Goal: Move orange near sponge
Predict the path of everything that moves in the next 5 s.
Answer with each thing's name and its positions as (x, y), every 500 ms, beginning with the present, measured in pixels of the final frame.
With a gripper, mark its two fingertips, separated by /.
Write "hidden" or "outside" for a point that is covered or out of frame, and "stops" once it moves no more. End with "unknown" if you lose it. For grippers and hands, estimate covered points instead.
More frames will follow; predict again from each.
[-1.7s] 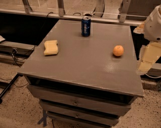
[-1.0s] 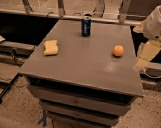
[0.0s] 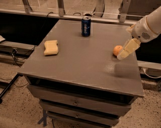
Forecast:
robot gripper with cream fingers: (119, 58)/(127, 30) (117, 56)/(125, 30) (116, 55)/(124, 33) (117, 53)/(122, 36) (117, 50)/(119, 41) (117, 54)/(123, 36) (119, 56)/(125, 35) (120, 57)/(126, 36) (120, 58)/(126, 37) stops

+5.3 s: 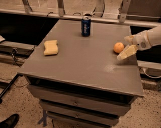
orange: (119, 48) (119, 48) (117, 47) (114, 46) (108, 45) (99, 45) (82, 48) (72, 48) (67, 48) (65, 48) (64, 48)
robot gripper with cream fingers: (118, 58)/(125, 38) (115, 55)/(120, 42) (113, 52)/(117, 43) (110, 50)/(114, 41) (105, 49)/(108, 41) (95, 50)/(99, 41) (79, 52)/(82, 43) (69, 52)/(72, 43) (64, 52)/(67, 43) (61, 53)/(65, 43) (60, 55)/(66, 41)

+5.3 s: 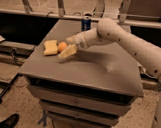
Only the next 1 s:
robot gripper with cream fingers: (60, 57)/(67, 40) (64, 56)/(73, 35) (72, 51)/(81, 28)

